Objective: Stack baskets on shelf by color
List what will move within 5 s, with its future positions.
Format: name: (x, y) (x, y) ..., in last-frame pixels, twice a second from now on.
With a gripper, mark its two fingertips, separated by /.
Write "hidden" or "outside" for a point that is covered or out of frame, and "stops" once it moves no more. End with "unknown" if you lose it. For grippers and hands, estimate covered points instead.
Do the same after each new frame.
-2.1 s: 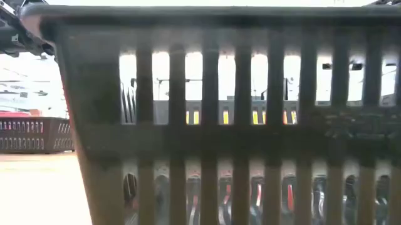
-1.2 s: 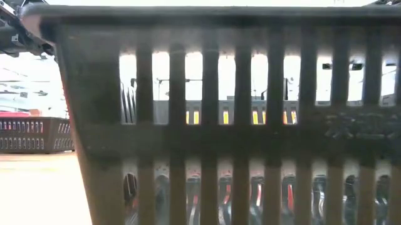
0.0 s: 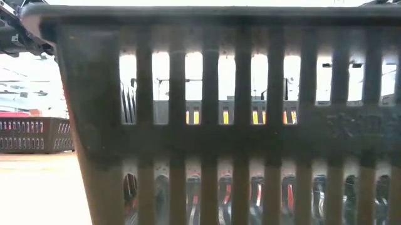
left gripper: (91, 72)/(103, 69) (91, 72)/(103, 69) (91, 72)/(103, 69) (91, 72)/(103, 69) (91, 72)/(103, 69) (97, 47)/(110, 44) (97, 41)/(110, 38) (97, 53)/(110, 50) (97, 66)/(110, 63) (97, 69)/(110, 66) (97, 72)/(110, 69)
right gripper: (307, 76)/(338, 76) (305, 64)/(330, 68) (293, 55)/(318, 60) (276, 44)/(304, 44) (276, 41)/(304, 41) (307, 69)/(330, 80) (341, 69)/(373, 75) (370, 94)/(385, 97) (361, 100)/(381, 100) (352, 102)/(372, 102) (343, 97)/(367, 97)

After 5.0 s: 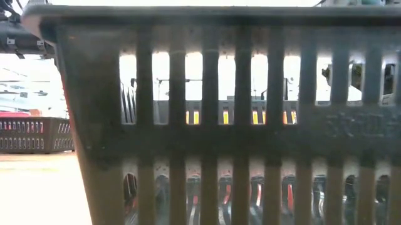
green basket: hidden hidden (226, 16) (251, 89) hidden hidden hidden hidden hidden hidden hidden
left gripper: (97, 72)/(110, 69) (97, 75)/(110, 72) (97, 78)/(110, 75) (97, 86)/(110, 83) (97, 88)/(110, 84) (97, 88)/(110, 84) (97, 84)/(110, 81) stops
right gripper: (343, 97)/(367, 97) (289, 61)/(307, 61) (235, 25)/(247, 25) (252, 86)/(250, 83) (258, 104)/(248, 101) (258, 105)/(247, 103) (244, 47)/(238, 44) (316, 78)/(304, 72) (323, 112)/(310, 109) (323, 115)/(312, 112) (323, 116)/(312, 112)

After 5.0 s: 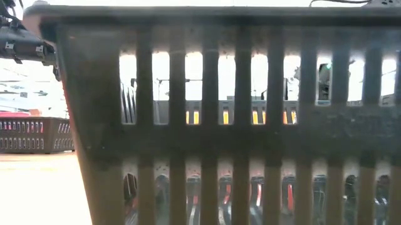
green basket: hidden hidden hidden hidden hidden (253, 83) (254, 92) (255, 95) (256, 99) (256, 103) (256, 105)
right gripper: (323, 116)/(312, 112) (323, 116)/(312, 112) (316, 109)/(307, 106) (290, 60)/(282, 57) (263, 41)/(257, 38) (255, 83)/(251, 78) (256, 90)/(251, 86) (259, 92)/(260, 88) (260, 93)/(258, 90) (257, 93)/(255, 90) (254, 94)/(252, 91)

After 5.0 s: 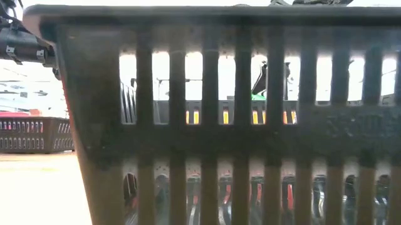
green basket: (256, 105) (256, 104) (256, 99) (254, 96) (256, 109) (256, 111) hidden hidden hidden hidden hidden
right gripper: (254, 94)/(252, 91) (250, 97)/(249, 94) (249, 91)/(248, 86) (249, 87)/(247, 83) (254, 101)/(252, 97) (252, 102)/(249, 98) (256, 103)/(252, 97) (266, 108)/(255, 103) (264, 108)/(253, 103) (262, 108)/(252, 103) (254, 101)/(248, 98)

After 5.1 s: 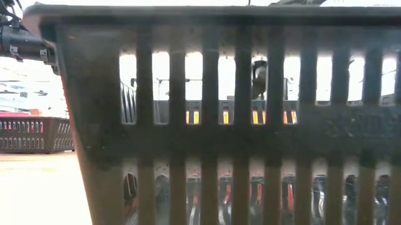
green basket: hidden hidden hidden hidden hidden (239, 75) (247, 86) (250, 91) (251, 93) (252, 98) (254, 106)
left gripper: (97, 78)/(110, 75) (97, 81)/(110, 78) (97, 84)/(110, 81) stops
right gripper: (252, 100)/(247, 96) (276, 92)/(248, 90) (283, 101)/(253, 100) (269, 106)/(255, 103) (251, 59)/(243, 55) (245, 64)/(238, 61) (251, 84)/(245, 80) (255, 88)/(248, 85) (254, 88)/(247, 85) (255, 92)/(248, 89) (259, 99)/(251, 96)

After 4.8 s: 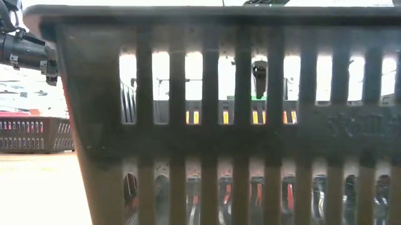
green basket: (254, 106) (254, 106) hidden hidden hidden hidden hidden (258, 114) stops
yellow-orange basket: (241, 122) (241, 122) (241, 122) (241, 122) (241, 122) (241, 122) (232, 101) (195, 31) (201, 81) (205, 95) (209, 109)
left gripper: (97, 88)/(110, 84) (97, 88)/(110, 84) (97, 88)/(110, 84) (97, 87)/(110, 84) (97, 85)/(110, 82) (97, 86)/(110, 83) (97, 91)/(110, 88) (97, 100)/(110, 97) stops
right gripper: (259, 99)/(251, 96) (259, 99)/(251, 96) (258, 103)/(249, 99) (259, 93)/(251, 88) (275, 81)/(266, 74) (296, 87)/(280, 80) (281, 80)/(265, 79) (205, 36)/(199, 32) (212, 80)/(206, 76) (214, 88)/(206, 84) (215, 97)/(206, 93)

